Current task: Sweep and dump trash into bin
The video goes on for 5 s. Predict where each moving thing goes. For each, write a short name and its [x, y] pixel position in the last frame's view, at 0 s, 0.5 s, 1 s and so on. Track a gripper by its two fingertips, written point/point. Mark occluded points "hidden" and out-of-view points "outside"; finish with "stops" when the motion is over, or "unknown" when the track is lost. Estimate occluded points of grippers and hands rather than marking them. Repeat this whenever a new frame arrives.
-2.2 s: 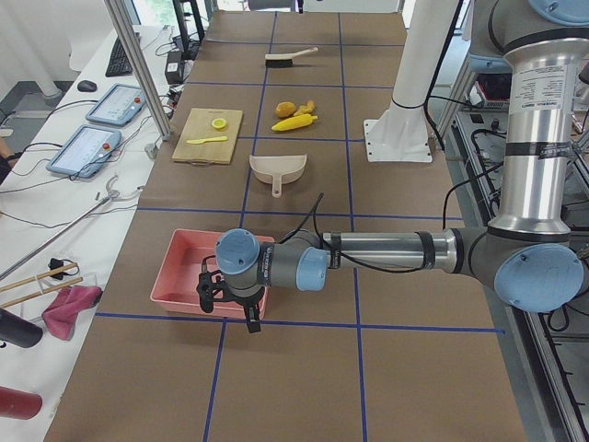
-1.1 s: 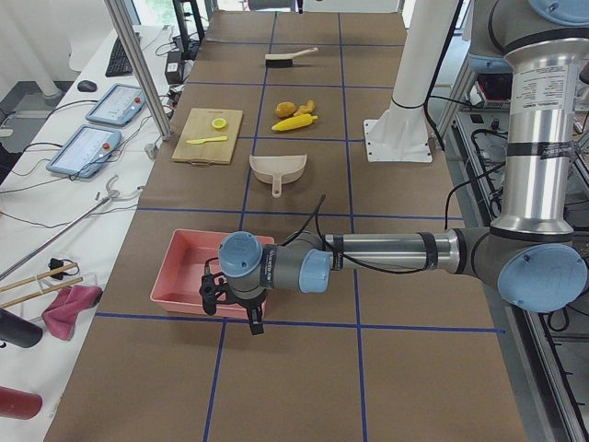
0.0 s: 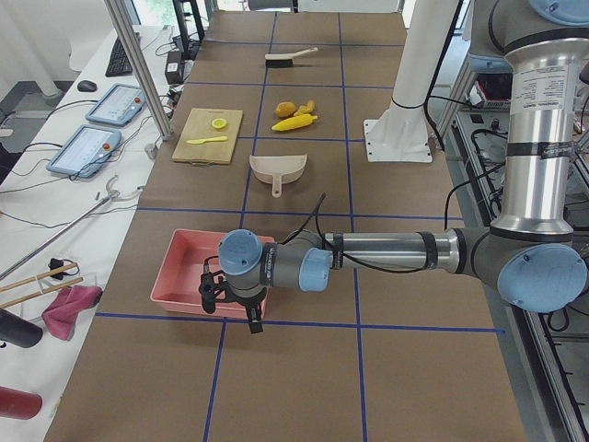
robot's left gripper: [257, 324]/[253, 292] [253, 311]/[250, 279] [245, 293]/[246, 262] [239, 250]/[246, 223] [233, 216]/[248, 195] [234, 201]/[256, 188] [236, 177]/[260, 168] [249, 169]/[275, 167] [263, 174]/[288, 174] [265, 182]/[288, 183] [266, 187]/[289, 188]

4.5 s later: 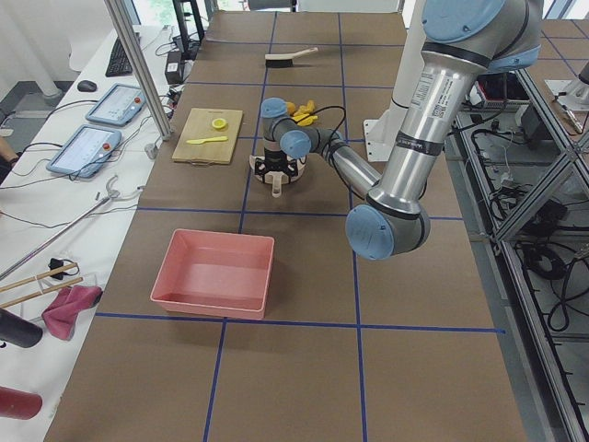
beige dustpan: [278, 170] [278, 170] [278, 170] [279, 169] [273, 164] [275, 157] [285, 151] [294, 145] [292, 145] [288, 146] [287, 146]
robot's left gripper: [265, 182]/[288, 183] [266, 188]/[289, 188] [267, 191]/[290, 191] [276, 193]/[284, 193] [269, 187]/[278, 187] [270, 175]/[278, 175] [286, 165]/[294, 165] [290, 164]/[298, 164] [288, 164]/[296, 164] [286, 164]/[294, 164] [283, 162]/[291, 162]
robot's right gripper: [294, 13]/[292, 4] [295, 18]/[295, 11] [303, 27]/[303, 20] [310, 37]/[310, 28] [305, 48]/[304, 39] [301, 52]/[300, 42] [301, 54]/[301, 45] [302, 56]/[302, 47] [305, 58]/[305, 50] [306, 58]/[306, 54] [305, 58]/[305, 55]

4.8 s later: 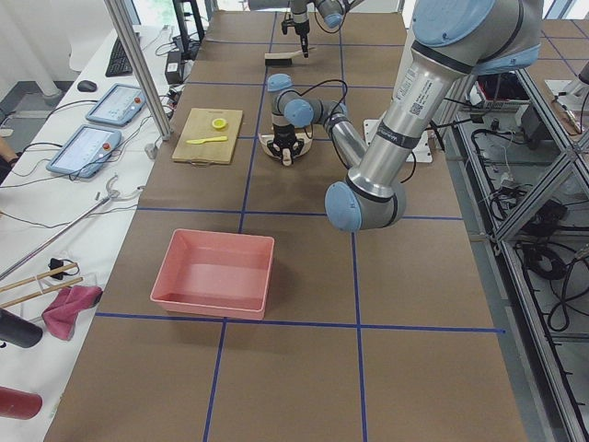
hand brush with black bristles: [287, 57] [288, 53] [289, 50] [293, 55] [298, 63] [303, 71] [307, 80] [311, 89] stops
robot's right gripper: [306, 58]/[305, 55] [307, 55]/[306, 53] [308, 51]/[308, 49] [312, 51]/[311, 49] [318, 58]/[318, 56] [324, 73]/[324, 70] [333, 84]/[333, 81] [334, 90]/[334, 88] stops

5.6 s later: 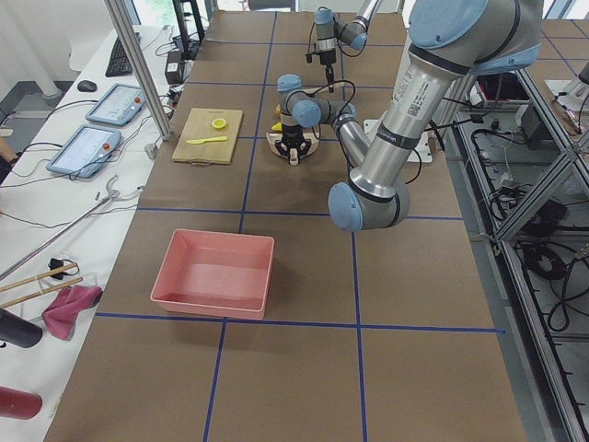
hand brush with black bristles: [310, 94] [308, 99] [308, 105] [308, 111] [308, 117] [311, 115] [315, 112] [304, 102] [293, 93] [304, 99] [315, 105]
yellow corn cob: [294, 122] [294, 122] [296, 127] [298, 131] [300, 136] stops
brown potato: [285, 110] [284, 111] [282, 117] [279, 124] [276, 130] stops
robot's right gripper: [330, 94]/[330, 92] [328, 99]/[328, 98] [325, 107]/[325, 106] [326, 115]/[326, 114] [330, 124]/[331, 123] [337, 131]/[337, 129] [337, 125]/[338, 123] [333, 110]/[334, 108] [318, 96]/[318, 94] [326, 100]/[325, 97] [340, 108]/[340, 105]

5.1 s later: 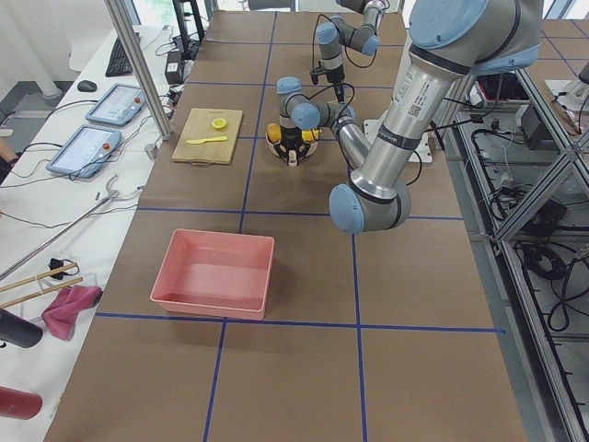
beige dustpan: [293, 146] [293, 146] [292, 147] [291, 147] [290, 147] [288, 146] [286, 145] [283, 143] [278, 140] [272, 137] [261, 132]
hand brush with black bristles: [317, 106] [315, 111] [314, 117] [310, 121] [308, 121] [302, 113] [294, 100] [287, 87] [290, 70] [291, 57] [287, 58]
yellow corn cob: [298, 137] [298, 137] [298, 138] [298, 140] [296, 141] [294, 140] [291, 140] [288, 139] [284, 137] [278, 134] [268, 128]
brown potato: [273, 133] [273, 133] [273, 133] [273, 134] [272, 134] [270, 133] [268, 131] [267, 130] [264, 128] [260, 125] [248, 120]
tan ginger root: hidden hidden hidden hidden hidden hidden hidden hidden hidden [277, 124] [266, 119]
robot's left gripper: [289, 165]/[297, 165] [289, 165]/[297, 164] [289, 165]/[297, 165] [289, 166]/[297, 166] [287, 167]/[295, 167] [286, 167]/[294, 167] [284, 166]/[292, 166] [283, 165]/[291, 165] [280, 166]/[288, 167] [279, 161]/[287, 161] [273, 154]/[280, 154]
robot's right gripper: [341, 108]/[341, 106] [342, 114]/[341, 111] [339, 121]/[339, 118] [337, 127]/[337, 124] [335, 129]/[335, 126] [330, 120]/[331, 117] [325, 109]/[326, 106] [308, 90]/[309, 87] [306, 70]/[306, 68] [313, 55]/[312, 53] [309, 57]/[309, 54]

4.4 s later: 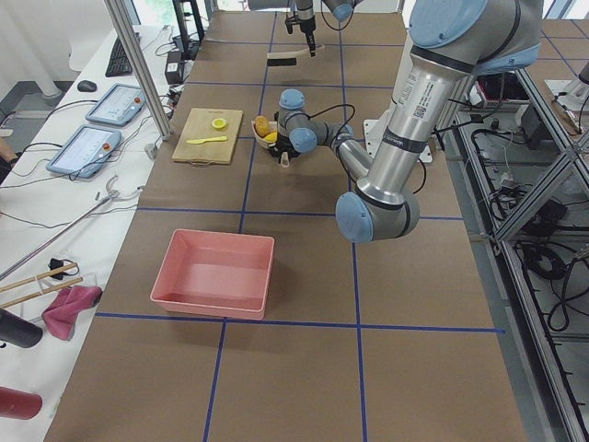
beige dustpan: [274, 138] [264, 133] [253, 128] [237, 133] [222, 137] [217, 150] [223, 170] [231, 189] [238, 209] [239, 228] [238, 247]
yellow corn cob: [281, 135] [270, 130] [259, 125] [244, 130] [230, 136] [226, 150] [233, 170] [241, 190] [249, 210] [249, 230] [248, 250]
brown potato: [262, 126] [251, 121] [239, 117] [221, 124] [204, 132] [198, 146] [203, 166] [207, 189] [209, 213] [210, 235] [211, 257]
tan ginger root: [280, 125] [269, 120] [257, 116] [241, 122] [225, 128] [222, 140] [229, 158] [236, 177] [241, 196] [241, 216] [239, 235]
robot's left gripper: [280, 163]/[288, 163] [274, 155]/[282, 155] [262, 155]/[270, 155] [246, 159]/[255, 157] [241, 169]/[250, 166] [238, 185]/[248, 181] [249, 210]/[259, 207] [256, 238]/[267, 234] [268, 261]/[278, 255] [279, 283]/[290, 276] [286, 295]/[296, 286]
robot's right gripper: [312, 58]/[311, 55] [311, 55]/[310, 53] [303, 61]/[303, 58] [304, 63]/[304, 60] [306, 64]/[306, 61] [306, 64]/[306, 62] [305, 64]/[306, 62] [303, 62]/[304, 55] [292, 46]/[291, 38] [297, 22]/[296, 13] [299, 14]/[299, 6]

